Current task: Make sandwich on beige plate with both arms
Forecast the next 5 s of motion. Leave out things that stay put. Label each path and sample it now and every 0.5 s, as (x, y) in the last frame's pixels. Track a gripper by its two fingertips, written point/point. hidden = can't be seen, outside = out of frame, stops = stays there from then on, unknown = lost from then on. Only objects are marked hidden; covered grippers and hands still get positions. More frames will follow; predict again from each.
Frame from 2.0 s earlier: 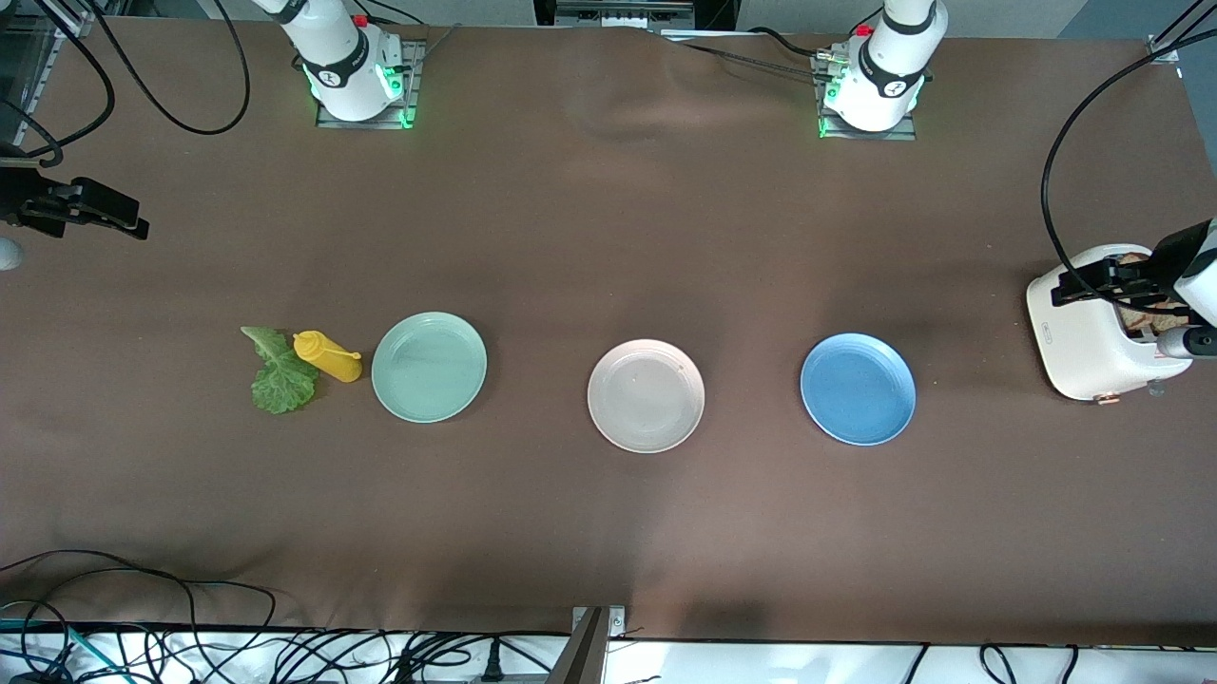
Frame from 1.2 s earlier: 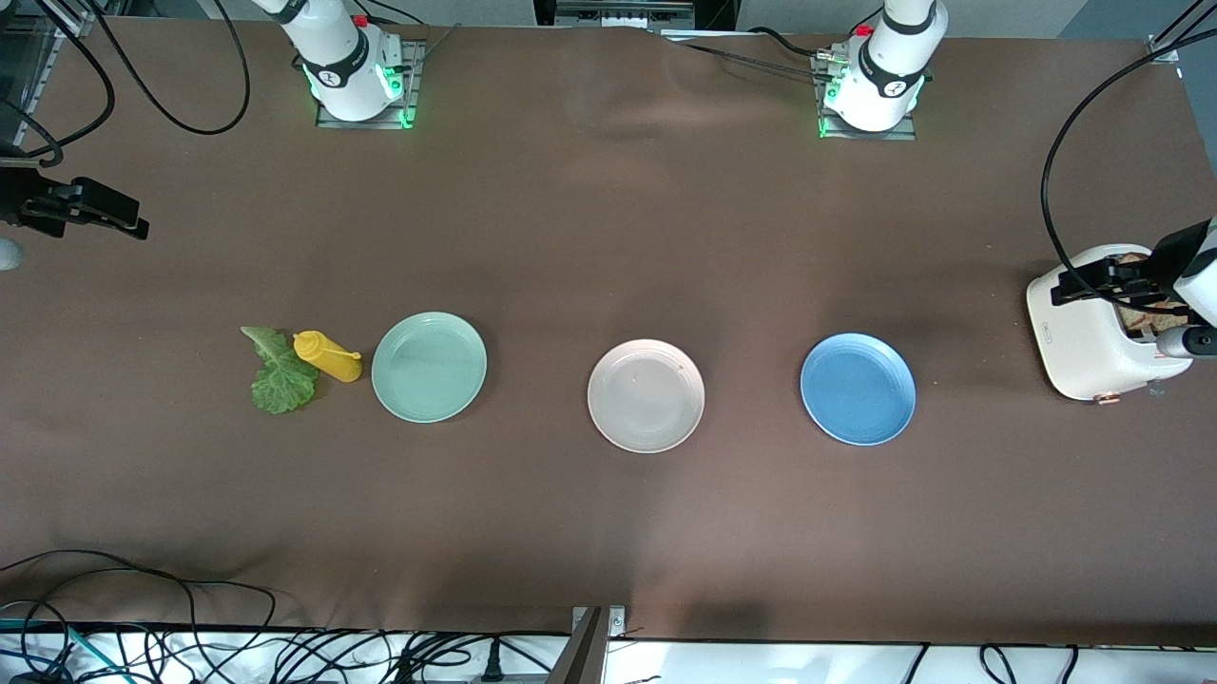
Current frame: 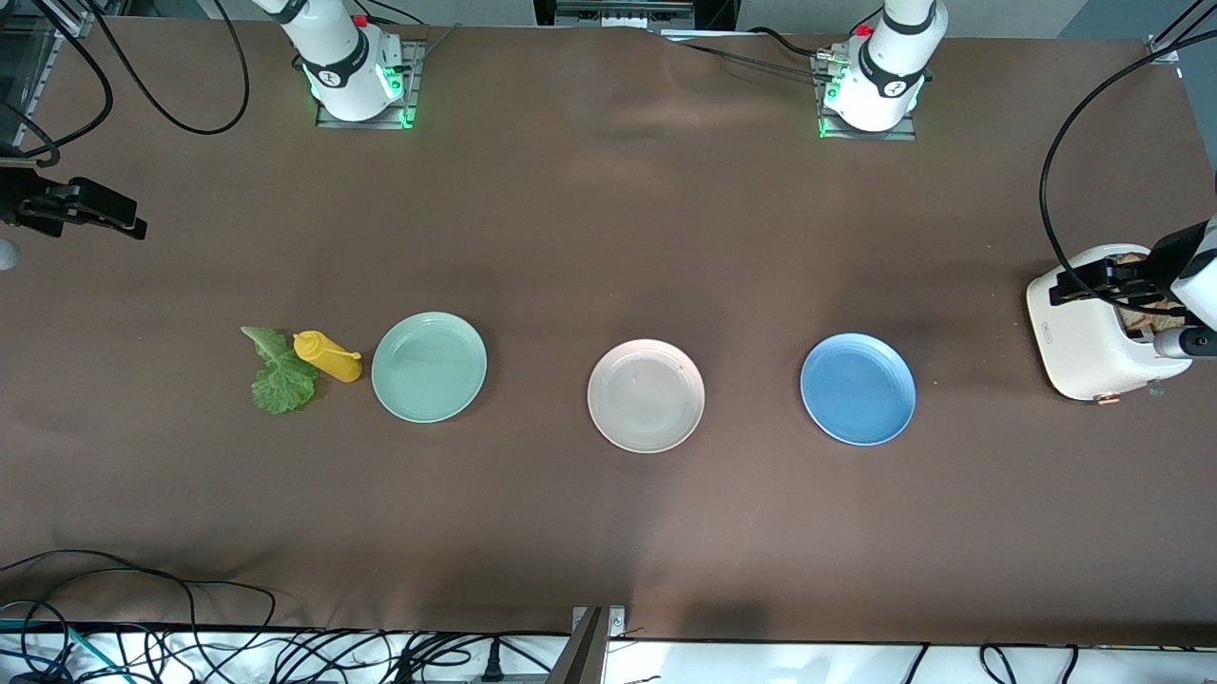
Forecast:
robot's left gripper: (1054, 297)/(1126, 299) (1054, 297)/(1126, 299) (1054, 297)/(1126, 299) (1061, 297)/(1133, 298) (1130, 292)/(1201, 285) (1175, 283)/outside (1208, 294)/outside outside outside (1201, 295)/outside (1187, 293)/outside

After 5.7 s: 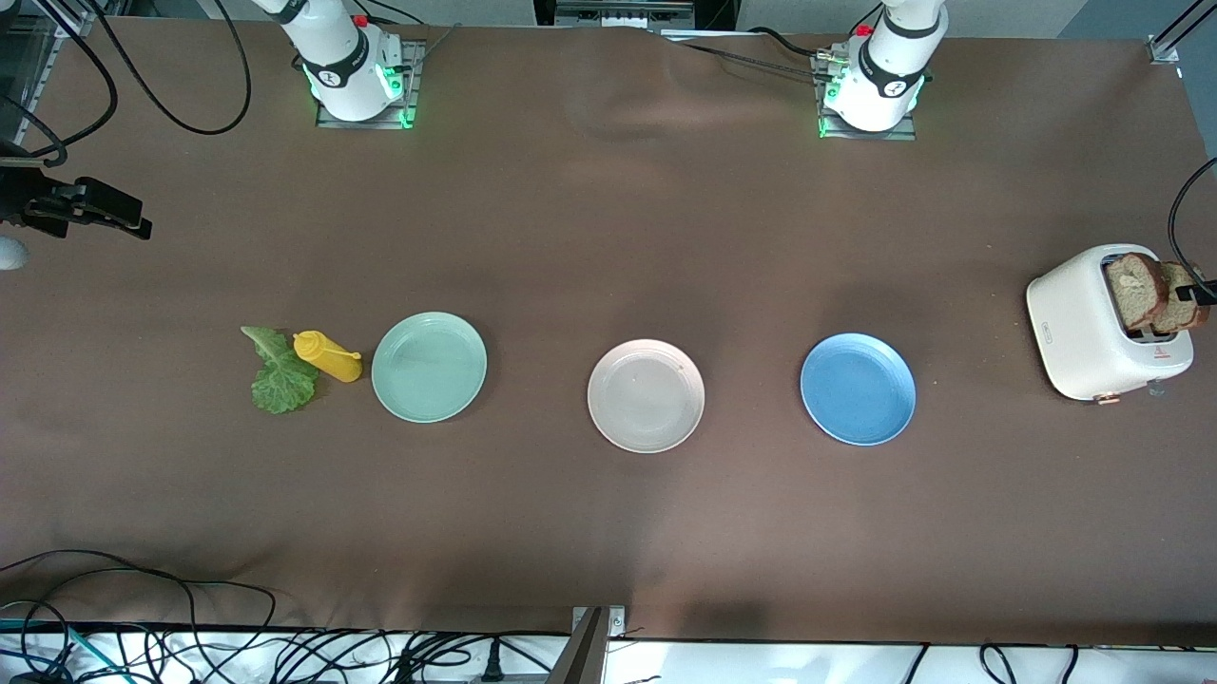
bread slice: (1177, 300) (1179, 299) (1182, 297) (1195, 284) (1163, 289) (1004, 314) (883, 342) (761, 369) (666, 393) (632, 400) (623, 396)
robot's left gripper: (1182, 294)/outside (1183, 289)/(1214, 278) (1193, 287)/(1201, 285) outside (1203, 264)/(1210, 262) (1021, 294)/(1026, 291) (859, 339)/(864, 335) (741, 353)/(745, 349) (671, 378)/(674, 375) (639, 382)/(642, 379) (628, 379)/(631, 377)

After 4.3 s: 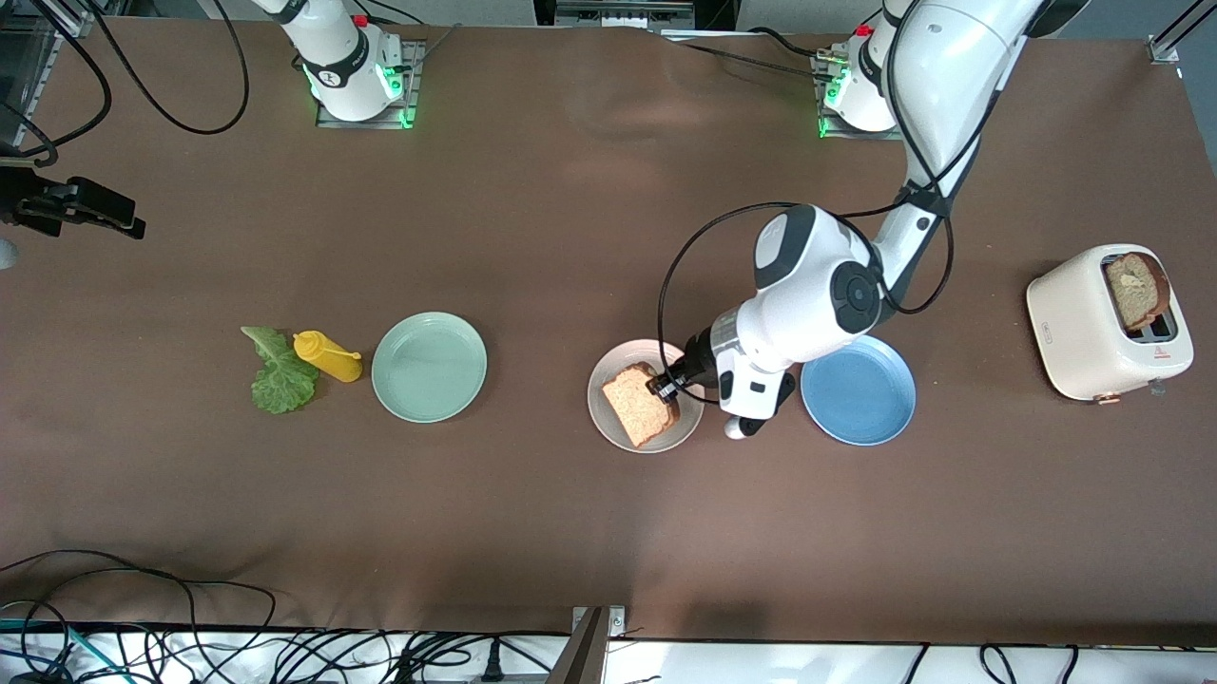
robot's left gripper: (647, 386)/(650, 383) (629, 379)/(632, 376) (632, 381)/(635, 378) (638, 379)/(642, 375) (633, 386)/(657, 366) (650, 374)/(690, 349) (720, 386)/(760, 356) (856, 364)/(905, 338) (987, 339)/(1047, 319) (1028, 313)/(1096, 302) (1030, 308)/(1099, 299)
robot's right gripper: (61, 229)/(138, 231) (61, 229)/(138, 231) (61, 229)/(138, 231) (61, 229)/(138, 231) (65, 229)/(143, 231) (64, 229)/(141, 231) (64, 229)/(141, 231) (73, 228)/(149, 229) (96, 232)/(168, 229) (88, 304)/(156, 291) (169, 368)/(227, 351)

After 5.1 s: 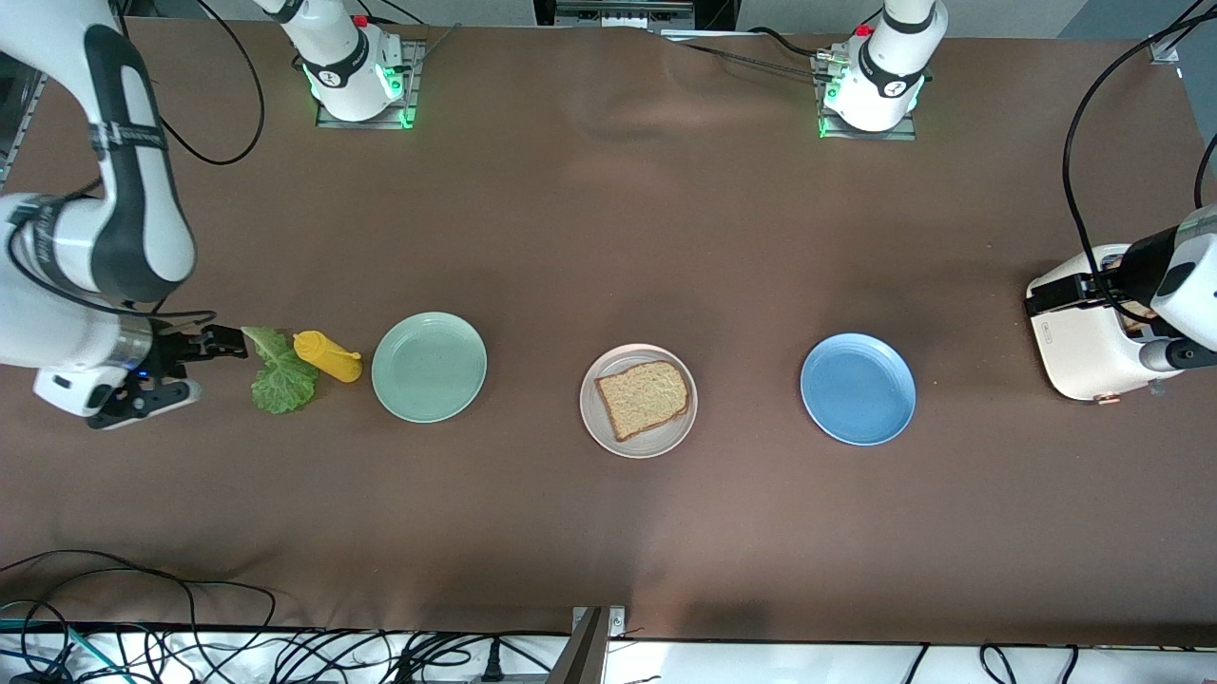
green lettuce leaf: (280, 374) (280, 374) (280, 374) (280, 375) (280, 379) (247, 374) (219, 342) (294, 347) (399, 363) (505, 378) (586, 389)
robot's right gripper: (180, 371)/(237, 352) (207, 374)/(256, 349) (247, 363)/(291, 339) (251, 364)/(291, 340) (264, 357)/(279, 348) (237, 339)/(242, 337) (209, 304)/(213, 302) (290, 306)/(294, 304) (424, 314)/(427, 312) (557, 326)/(560, 325) (614, 360)/(618, 360)

